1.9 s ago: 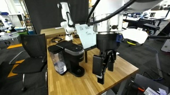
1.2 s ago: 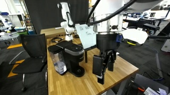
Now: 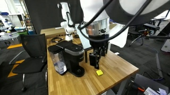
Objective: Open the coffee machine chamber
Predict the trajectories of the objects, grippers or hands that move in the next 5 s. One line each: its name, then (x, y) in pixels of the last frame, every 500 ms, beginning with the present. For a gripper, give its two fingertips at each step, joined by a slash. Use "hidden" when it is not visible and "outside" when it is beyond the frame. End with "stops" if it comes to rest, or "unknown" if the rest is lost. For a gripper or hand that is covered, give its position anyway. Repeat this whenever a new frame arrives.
black robot gripper: (97, 68)/(103, 56) (97, 66)/(101, 55) (95, 66)/(98, 58) (95, 66)/(96, 62) (96, 62)/(96, 60) (96, 60)/(95, 59) (96, 60)/(94, 58) (94, 60)/(92, 59) (94, 59)/(90, 58) (93, 58)/(89, 57) (91, 57)/(87, 56)

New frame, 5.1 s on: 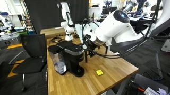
coffee machine lid with silver handle: (74, 49) (74, 49) (74, 49) (74, 49) (74, 49) (74, 49) (74, 49) (73, 48) (70, 47) (69, 45) (68, 44)
black robot gripper: (91, 57)/(87, 55) (90, 57)/(87, 55) (90, 57)/(87, 55) (89, 55)/(86, 53) (90, 54)/(86, 52) (89, 55)/(86, 53) (86, 54)/(83, 53) (84, 51)/(81, 50) (79, 46)/(76, 45) (75, 44)/(72, 42) (72, 41)/(69, 39)

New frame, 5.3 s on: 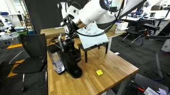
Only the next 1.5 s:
black robot gripper: (69, 39)/(67, 38) (69, 46)/(66, 44) (69, 49)/(67, 47) (70, 48)/(67, 46)

